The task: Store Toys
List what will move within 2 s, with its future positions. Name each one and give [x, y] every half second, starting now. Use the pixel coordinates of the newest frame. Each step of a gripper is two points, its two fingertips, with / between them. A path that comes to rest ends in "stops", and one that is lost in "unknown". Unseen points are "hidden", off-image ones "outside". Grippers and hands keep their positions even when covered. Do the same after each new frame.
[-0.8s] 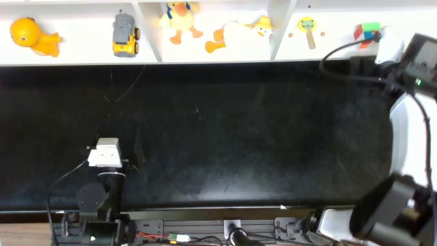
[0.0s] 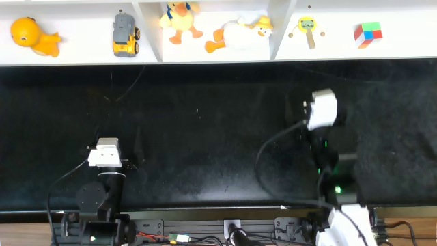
robot's right gripper: [288, 102]/[326, 93] [301, 123]/[338, 120] [305, 123]/[345, 121] stops

